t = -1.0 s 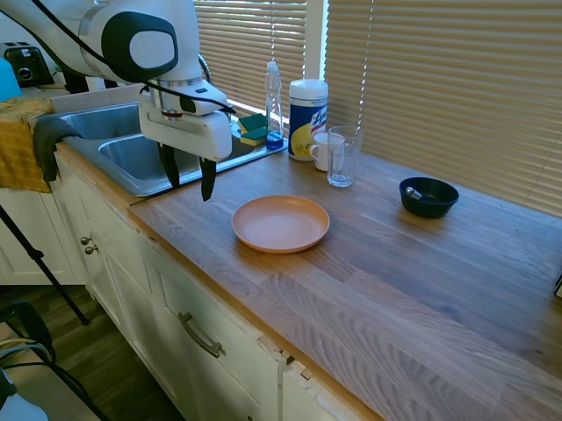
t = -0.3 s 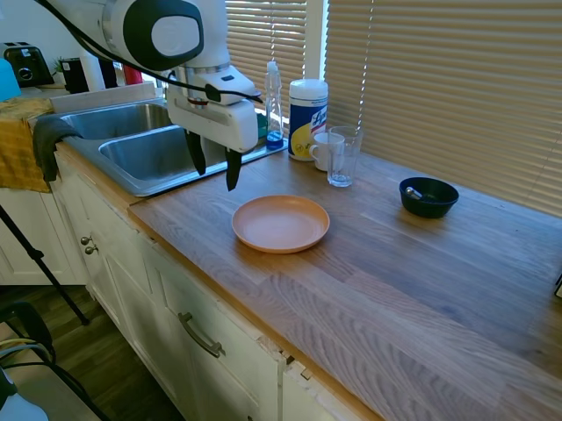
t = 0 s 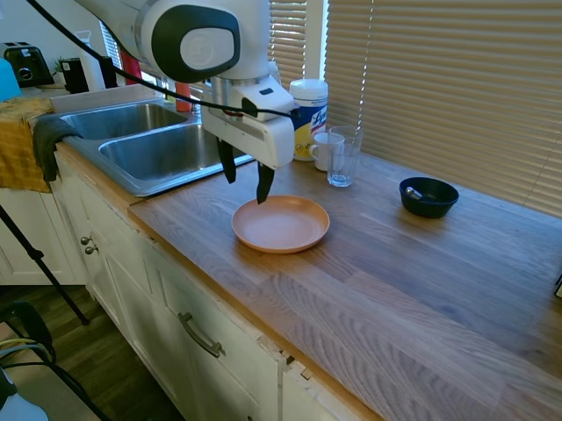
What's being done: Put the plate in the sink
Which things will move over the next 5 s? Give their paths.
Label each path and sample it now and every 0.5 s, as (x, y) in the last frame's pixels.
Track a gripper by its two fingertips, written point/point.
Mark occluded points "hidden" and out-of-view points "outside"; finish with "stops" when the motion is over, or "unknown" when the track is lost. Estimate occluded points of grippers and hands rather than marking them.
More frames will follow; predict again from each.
orange plate: (281, 224) (281, 224) (281, 224) (277, 222) (273, 220) (269, 217) (265, 213) (262, 207) (246, 189) (214, 162) (181, 135)
gripper: (267, 201)/(239, 182) (308, 232)/(280, 206) (326, 244)/(299, 216) (325, 242)/(298, 215) (320, 237)/(297, 214) (312, 233)/(299, 221) (301, 227)/(300, 226) (298, 225)/(297, 224) (279, 190)/(279, 190) (231, 138)/(231, 138) (214, 127)/(214, 127)

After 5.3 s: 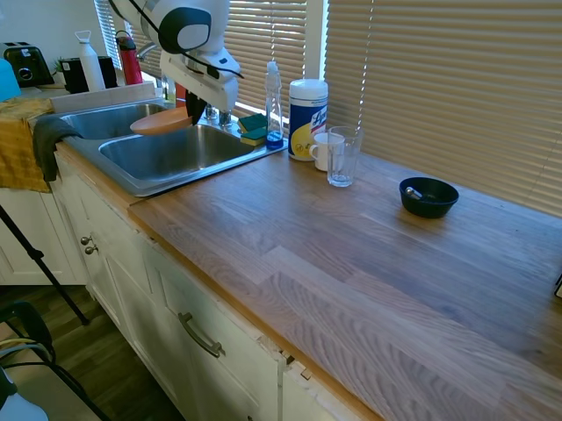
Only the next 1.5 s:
orange plate: (164, 120) (168, 153) (174, 174) (181, 178)
gripper: (194, 122)/(194, 122) (191, 147)/(191, 147) (196, 167)/(196, 167) (196, 165)/(193, 164)

